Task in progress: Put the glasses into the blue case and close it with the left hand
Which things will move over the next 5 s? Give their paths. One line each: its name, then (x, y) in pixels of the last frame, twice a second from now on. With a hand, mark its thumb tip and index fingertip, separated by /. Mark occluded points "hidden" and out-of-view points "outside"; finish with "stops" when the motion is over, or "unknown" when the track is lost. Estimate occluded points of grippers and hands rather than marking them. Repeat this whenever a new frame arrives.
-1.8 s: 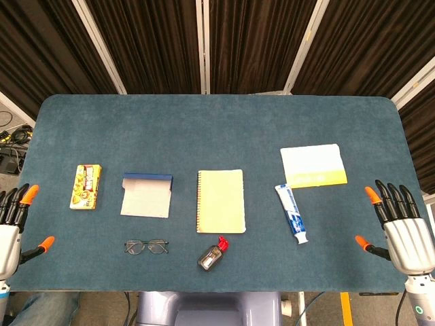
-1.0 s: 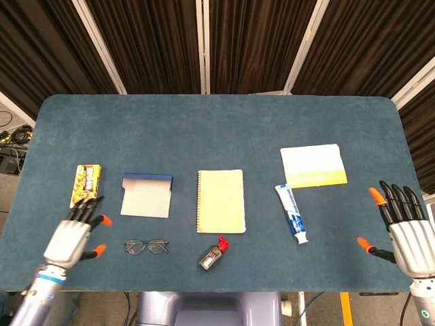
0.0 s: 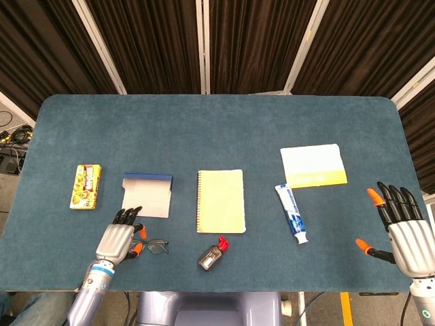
thin-framed glasses: (146, 247) (146, 247) (145, 247) (143, 237) (141, 207) (143, 190) (146, 187) (146, 189) (146, 191) (148, 188) (148, 184)
left robot hand: (141, 244)/(144, 238) (143, 246)/(146, 241) (144, 246)/(145, 243) (141, 237)/(142, 234) (139, 209)/(139, 206) (142, 192)/(142, 189) (144, 190)/(145, 187) (146, 194)/(147, 168) (147, 197)/(151, 155) (150, 190)/(154, 149) (147, 183)/(153, 141)
right robot hand: (357, 240)/(368, 190) (357, 240)/(369, 189) (358, 240)/(369, 189) (357, 240)/(369, 189) (355, 240)/(367, 190) (356, 239)/(366, 188) (356, 238)/(367, 188) (356, 238)/(367, 188) (358, 237)/(368, 187) (360, 234)/(372, 184) (361, 233)/(374, 183)

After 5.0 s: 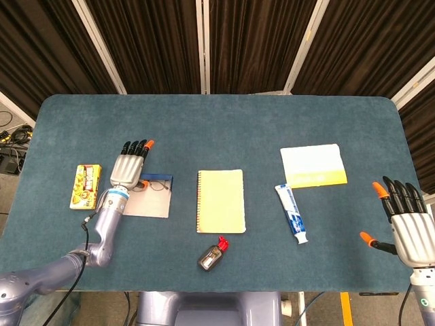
blue glasses case: (147, 195) (147, 195) (147, 195) (147, 195) (147, 195) (147, 195) (147, 195) (147, 195) (147, 195) (147, 193) (148, 185)
left robot hand: (147, 183)/(153, 141) (141, 185)/(146, 143) (137, 190)/(142, 149) (137, 189)/(141, 148) (134, 195)/(140, 153) (135, 207)/(143, 173) (141, 217)/(149, 195) (144, 218)/(152, 197) (144, 217)/(153, 198) (144, 216)/(152, 198) (143, 203)/(150, 193)

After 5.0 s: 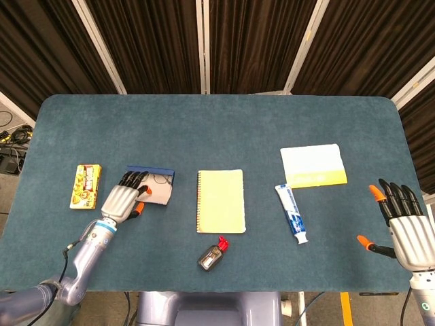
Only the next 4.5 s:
thin-framed glasses: (151, 177) (150, 177) (148, 187) (138, 203) hidden hidden hidden hidden hidden hidden
blue glasses case: (148, 185) (149, 181) (147, 189) (139, 203) (135, 213) stops
left robot hand: (143, 203)/(150, 193) (143, 195)/(149, 187) (138, 200)/(142, 196) (125, 211)/(128, 209) (125, 215)/(129, 211) (131, 214)/(139, 188) (132, 219)/(144, 180) (133, 226)/(147, 192) (134, 225)/(144, 202) (115, 214)/(120, 175)

